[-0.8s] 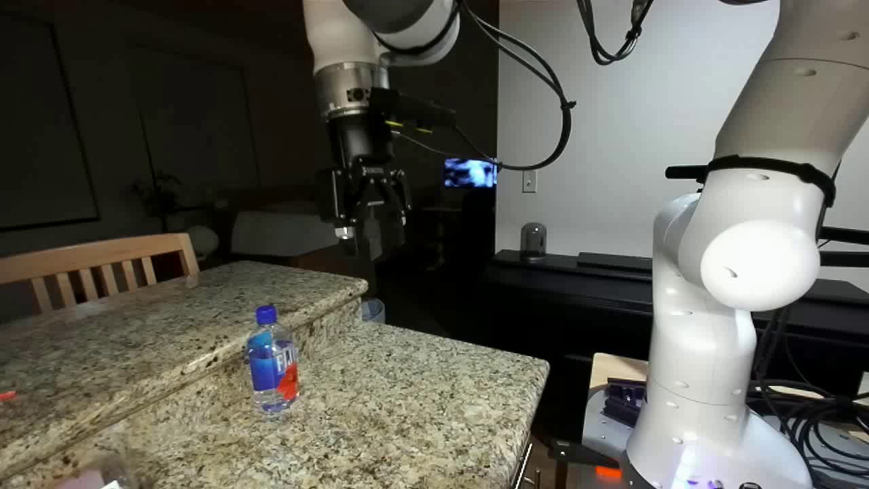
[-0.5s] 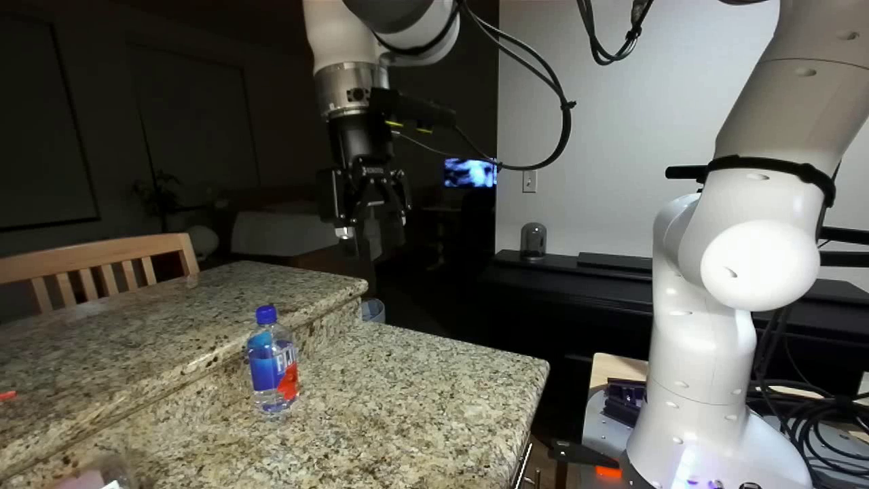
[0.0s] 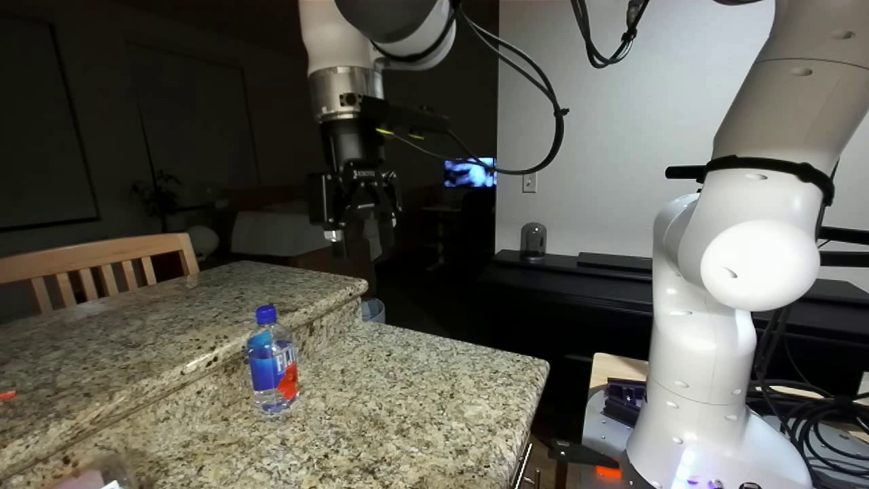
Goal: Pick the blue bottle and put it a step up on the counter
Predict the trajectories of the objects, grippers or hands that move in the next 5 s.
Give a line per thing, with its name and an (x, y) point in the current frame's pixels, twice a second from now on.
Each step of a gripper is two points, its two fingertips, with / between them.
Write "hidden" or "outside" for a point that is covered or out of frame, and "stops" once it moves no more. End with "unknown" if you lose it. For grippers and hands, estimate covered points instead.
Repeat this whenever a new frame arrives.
gripper: (387, 247)/(345, 260) (350, 275)/(306, 291) (318, 289)/(271, 305) (312, 290)/(264, 303) (302, 299)/(254, 309) (279, 308)/(237, 318) (273, 317)/(257, 324) (271, 317)/(268, 318) (277, 310)/(262, 316) (286, 306)/(252, 322) (282, 317)/(249, 333)

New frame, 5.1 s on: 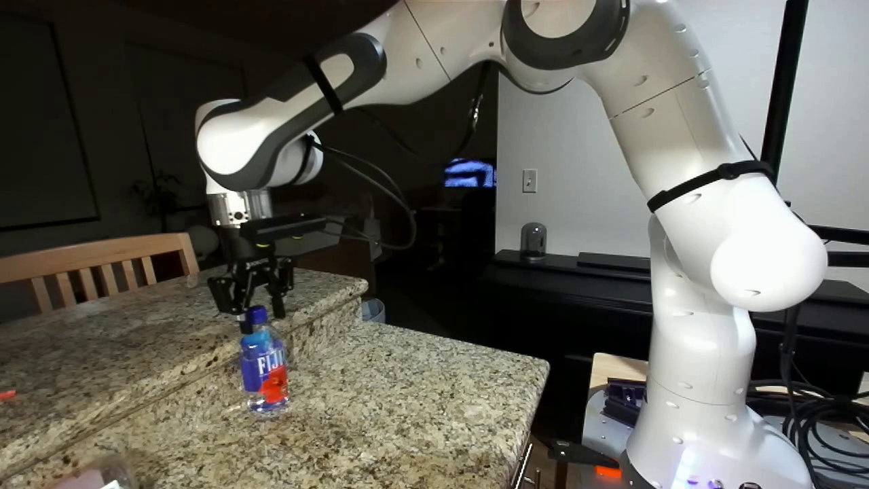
blue Fiji water bottle: (263, 364) (263, 365) (262, 346) (262, 326) (259, 306) (248, 292) (236, 291) stops
gripper: (280, 318)/(249, 333) (266, 320)/(250, 327) (263, 319)/(247, 327) (260, 293)/(243, 299) (260, 258)/(242, 263) (250, 247)/(232, 252) (241, 249)/(222, 253) (234, 247)/(211, 252) (241, 240)/(193, 249) (250, 220)/(197, 228) (271, 195)/(218, 201)

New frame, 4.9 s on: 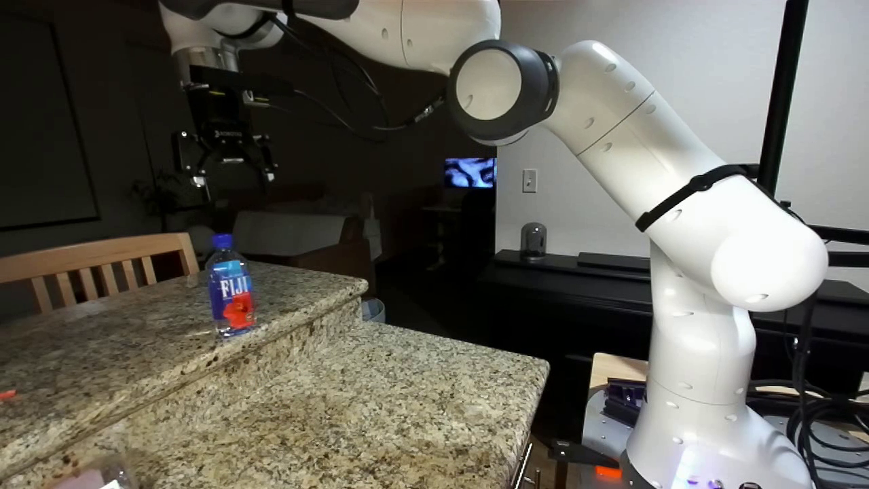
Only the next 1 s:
gripper: (266, 197)/(213, 203) (295, 201)/(245, 207) (322, 203)/(273, 212)

